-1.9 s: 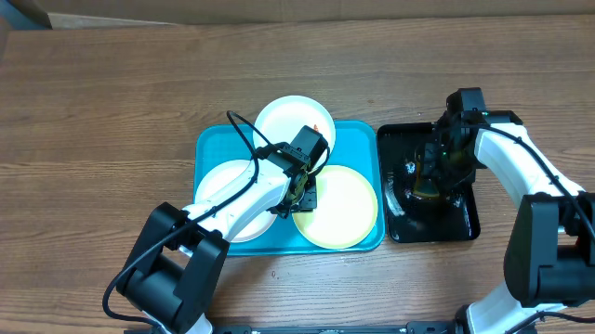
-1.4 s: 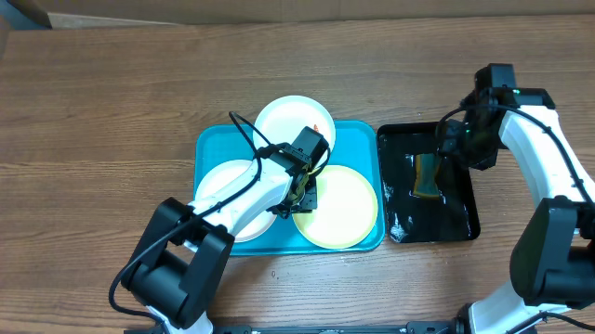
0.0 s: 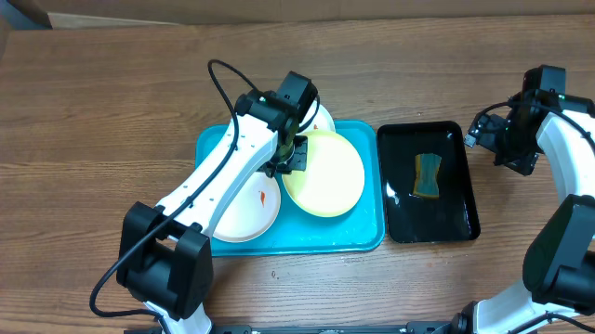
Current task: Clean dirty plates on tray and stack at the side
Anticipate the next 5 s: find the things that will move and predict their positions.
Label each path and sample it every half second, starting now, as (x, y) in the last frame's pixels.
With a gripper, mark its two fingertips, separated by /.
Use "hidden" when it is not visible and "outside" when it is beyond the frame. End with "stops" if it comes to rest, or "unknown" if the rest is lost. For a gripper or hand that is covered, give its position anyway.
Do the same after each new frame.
yellow plate: (323, 173) (343, 157) (364, 141) (384, 124) (387, 118) (389, 118) (394, 121) (414, 122) (417, 125) (392, 135) (300, 112)
robot's left gripper: (282, 167)/(282, 167) (308, 136)/(308, 136) (327, 129)/(327, 129) (339, 118)/(339, 118) (343, 110)/(343, 110) (342, 108)/(342, 108) (351, 107)/(351, 107) (381, 109)/(381, 109) (394, 111)/(394, 111) (369, 129)/(369, 129) (256, 104)/(256, 104)
robot's right gripper: (466, 143)/(503, 164) (463, 162)/(500, 186) (464, 158)/(488, 177) (482, 161)/(482, 161) (471, 179)/(471, 179) (467, 176)/(467, 176) (487, 148)/(498, 162) (494, 135)/(519, 168) stops

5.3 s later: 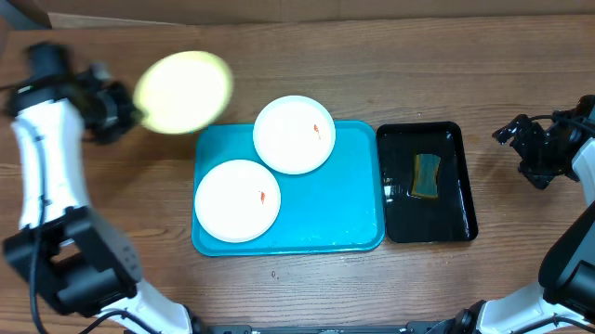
yellow plate: (183, 92) (128, 135) (138, 149) (141, 155) stops
robot's left gripper: (144, 115)/(144, 114) (92, 160)/(92, 160) (109, 187)/(126, 165) (193, 148)/(213, 137) (260, 153)/(288, 151) (263, 154)/(294, 152) (259, 155)/(298, 152) (254, 154)/(296, 151) (245, 150)/(288, 147) (218, 146)/(260, 140) (216, 141)/(257, 135)

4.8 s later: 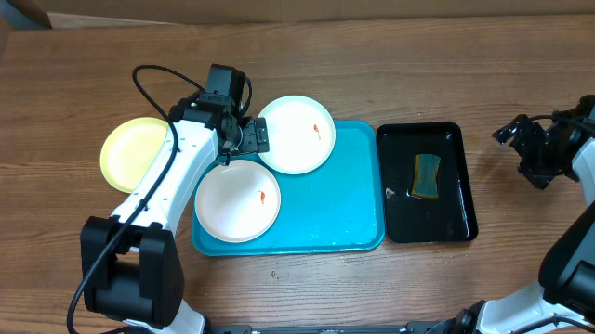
white plate: (294, 135) (294, 135) (294, 135) (294, 135) (294, 135) (294, 135) (294, 135) (295, 135) (301, 139) (316, 155) (319, 164)
robot's left gripper: (217, 147)/(260, 140) (209, 143)/(251, 137) (199, 138)/(237, 131) (220, 135)/(250, 129) (238, 137)/(265, 132) (249, 134)/(274, 131) (249, 135)/(271, 132) (250, 135)/(264, 134) (263, 142)/(263, 142) (276, 165)/(276, 165) (276, 162)/(285, 161)
robot's right gripper: (494, 135)/(519, 168) (494, 135)/(519, 168) (494, 135)/(519, 168) (496, 130)/(521, 162) (441, 144)/(468, 166) (418, 180)/(447, 187) (426, 187)/(439, 190) (426, 186)/(439, 189) (429, 185)/(436, 187) (428, 187)/(441, 190) (421, 178)/(446, 184)

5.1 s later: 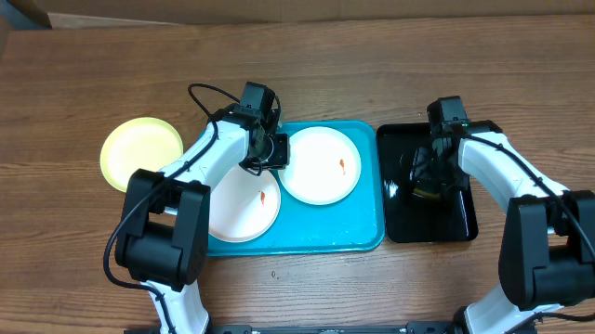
green and yellow sponge: (428, 178) (427, 177) (420, 177) (420, 175) (423, 175) (426, 176) (429, 177) (432, 174) (402, 155) (369, 140) (355, 153)
robot's right gripper: (419, 176)/(447, 183) (414, 177)/(450, 185) (403, 168)/(444, 180) (414, 154)/(454, 174) (409, 170)/(436, 187) (429, 176)/(430, 176) (432, 178)/(432, 178) (436, 170)/(436, 170) (418, 158)/(418, 158) (357, 141)/(357, 141) (356, 156)/(356, 156)

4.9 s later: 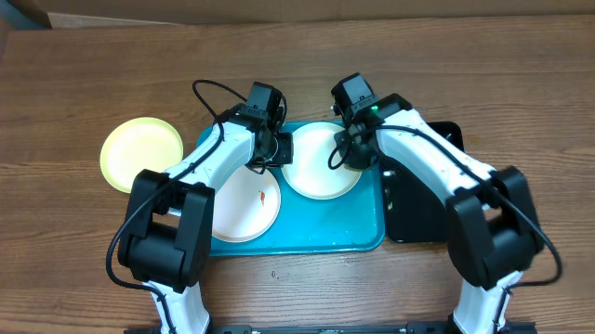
white plate: (321, 161) (321, 161) (321, 161) (322, 161) (322, 161) (322, 161) (322, 161) (321, 160) (231, 122) (153, 143) (142, 154)
green and yellow sponge: (356, 152) (352, 159) (360, 159) (378, 154) (423, 173) stops
robot's left gripper: (281, 158)/(282, 158) (281, 158)/(282, 158) (281, 158)/(282, 158) (280, 158)/(283, 158) (279, 154)/(286, 153) (279, 153)/(285, 153) (277, 153)/(286, 153) (280, 156)/(280, 156) (181, 134)/(182, 134) (104, 167)/(105, 167) (119, 178)/(139, 157)
robot's right gripper: (357, 151)/(357, 151) (352, 162)/(353, 162) (323, 171)/(323, 171) (372, 155)/(373, 155) (423, 172)/(423, 172) (415, 164)/(443, 171) (420, 142)/(462, 155) (418, 118)/(459, 130) (418, 108)/(459, 120) stops

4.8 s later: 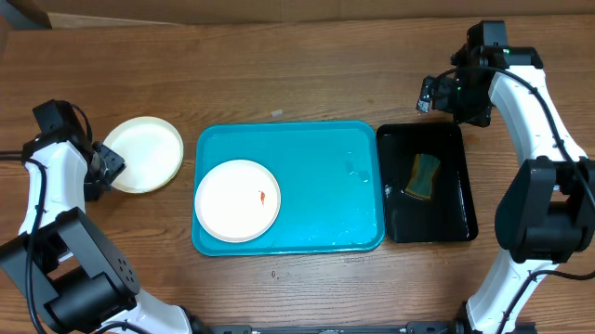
robot's left gripper: (97, 188)/(114, 169) (170, 165)/(190, 149) (229, 160)/(253, 150) (230, 163)/(256, 153) (229, 165)/(257, 154) (227, 165)/(255, 154) stops

